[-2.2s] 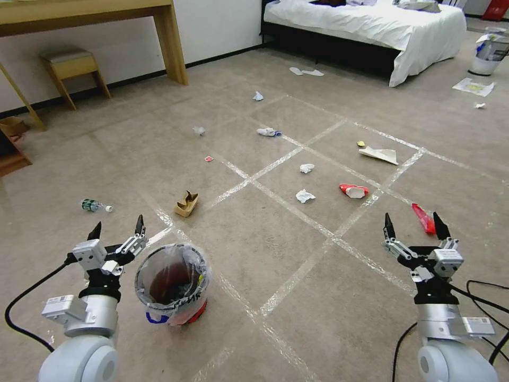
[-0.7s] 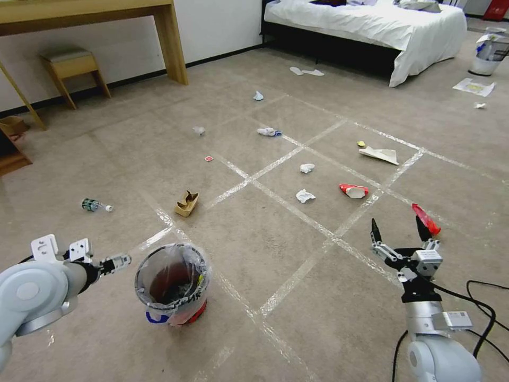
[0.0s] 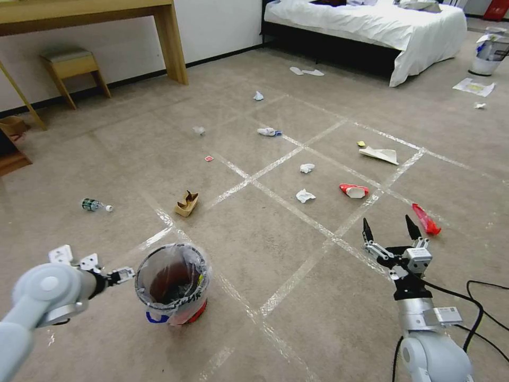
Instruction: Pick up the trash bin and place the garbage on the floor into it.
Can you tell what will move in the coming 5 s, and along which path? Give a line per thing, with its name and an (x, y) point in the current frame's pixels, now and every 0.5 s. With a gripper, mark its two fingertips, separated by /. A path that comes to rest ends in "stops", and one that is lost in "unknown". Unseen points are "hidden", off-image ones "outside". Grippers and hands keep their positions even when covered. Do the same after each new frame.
trash bin with clear plastic liner: (173, 285) (173, 285) (173, 285) (173, 285) (173, 285) (170, 287) (167, 289) (166, 287) (170, 281) (175, 272) (175, 268)
robot's left gripper: (104, 291)/(138, 275) (122, 292)/(153, 278) (127, 297)/(157, 282) (134, 298)/(163, 283) (140, 294)/(154, 287) (148, 294)/(148, 294) (137, 299)/(137, 299) (135, 293)/(136, 293) (137, 288)/(137, 288) (144, 283)/(144, 282) (143, 282)/(143, 282)
robot's right gripper: (409, 218)/(366, 220) (416, 216)/(372, 219) (417, 215)/(373, 218) (416, 216)/(372, 218) (412, 215)/(369, 217) (416, 215)/(373, 217) (420, 216)/(376, 217) (426, 214)/(380, 215) (423, 218)/(379, 218) (422, 222)/(379, 221) (420, 222)/(377, 221)

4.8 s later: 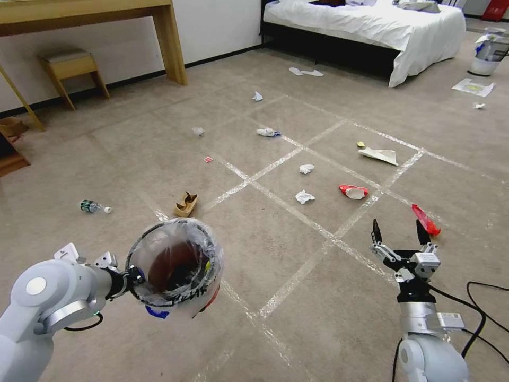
trash bin with clear plastic liner: (175, 267) (175, 270) (175, 270) (175, 271) (175, 272) (175, 273) (176, 275) (177, 273) (193, 278) (206, 284) (203, 289)
crumpled white tissue: (305, 197) (306, 202) (308, 210) (311, 223) (314, 239) (318, 258) (323, 279) stops
robot's left gripper: (144, 280)/(144, 280) (143, 282)/(143, 282) (144, 284)/(144, 284) (144, 284)/(144, 284) (144, 285)/(144, 285) (145, 285)/(145, 285) (145, 286)/(145, 286) (146, 284)/(146, 284) (162, 287)/(162, 287) (177, 291)/(178, 291) (174, 298)/(174, 298)
robot's right gripper: (419, 223)/(376, 221) (421, 221)/(377, 221) (421, 221)/(377, 220) (420, 221)/(377, 221) (420, 221)/(377, 221) (418, 220)/(375, 220) (416, 221)/(374, 221) (416, 210)/(378, 221) (402, 236)/(390, 266) (403, 252)/(395, 283) (387, 255)/(381, 286)

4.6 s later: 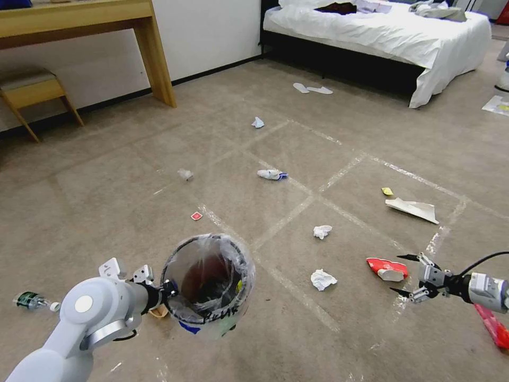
trash bin with clear plastic liner: (208, 286) (201, 290) (194, 292) (189, 290) stops
robot's left gripper: (177, 293)/(177, 293) (172, 298)/(173, 298) (163, 302)/(164, 302) (159, 298)/(159, 297) stops
robot's right gripper: (400, 257)/(392, 288) (380, 256)/(375, 286) (335, 260)/(333, 286) (325, 260)/(318, 282) (327, 265)/(316, 285) (331, 270)/(317, 286) (340, 272)/(320, 282) (334, 275)/(314, 284) (331, 274)/(311, 283) (333, 272)/(313, 280) (336, 277)/(315, 283)

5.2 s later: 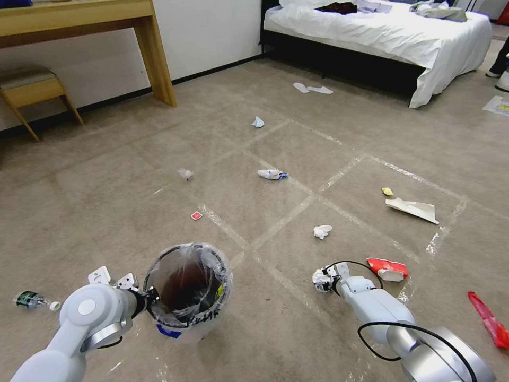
trash bin with clear plastic liner: (188, 292) (188, 290) (188, 288) (188, 284) (193, 282) (195, 281) (195, 282) stops
crumpled white tissue: (323, 279) (318, 274) (319, 265) (336, 230) (339, 190) (301, 195) (247, 214) (194, 238) (192, 248) (195, 259) (199, 271)
robot's left gripper: (158, 300)/(158, 300) (157, 299)/(157, 299) (157, 297)/(157, 297) (160, 293)/(160, 293) (164, 290)/(164, 290) (168, 289)/(168, 289) (167, 290)/(167, 290) stops
robot's right gripper: (335, 278)/(316, 283) (326, 278)/(320, 279) (323, 273)/(323, 273) (345, 214)/(345, 214) (354, 176)/(353, 176) (319, 166)/(319, 166) (239, 206)/(239, 206) (193, 223)/(193, 223) (190, 234)/(190, 234) (197, 254)/(197, 254) (197, 260)/(197, 260)

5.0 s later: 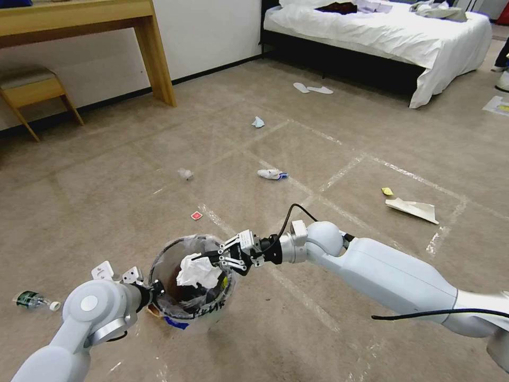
crumpled white tissue: (199, 271) (197, 277) (194, 283) (195, 288) (198, 287) (201, 287) (202, 294) stops
robot's right gripper: (197, 260)/(197, 260) (190, 247)/(190, 261) (191, 235)/(191, 273) (194, 236)/(195, 278) (197, 240)/(200, 281) (196, 229)/(202, 269) (190, 228)/(198, 267) (237, 155)/(222, 190) (342, 137)/(312, 157) (394, 176)/(357, 183) (423, 212)/(378, 213)

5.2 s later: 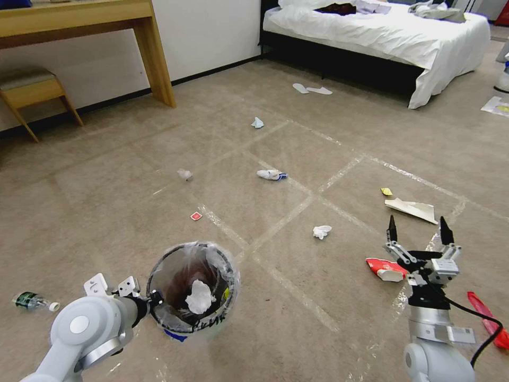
robot's right gripper: (446, 220)/(395, 218) (443, 222)/(392, 222) (438, 222)/(388, 223) (435, 223)/(386, 224) (434, 222)/(385, 223) (429, 222)/(381, 223) (427, 221)/(379, 223) (433, 221)/(385, 222) (451, 209)/(400, 211) (432, 196)/(397, 218) (473, 259)/(467, 291)

